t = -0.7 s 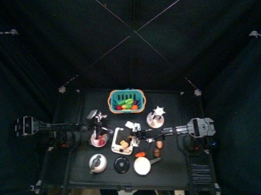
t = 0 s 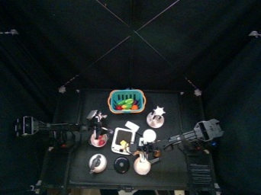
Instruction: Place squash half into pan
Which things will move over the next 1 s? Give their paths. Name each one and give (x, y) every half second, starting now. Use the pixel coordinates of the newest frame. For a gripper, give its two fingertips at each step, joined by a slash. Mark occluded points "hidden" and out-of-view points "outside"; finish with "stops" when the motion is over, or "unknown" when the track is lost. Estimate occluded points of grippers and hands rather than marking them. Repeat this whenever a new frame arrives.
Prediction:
orange squash half: (138, 154) (142, 166) (141, 165)
right gripper: (138, 157)/(137, 151) (141, 168)/(141, 162) (140, 168)/(139, 160)

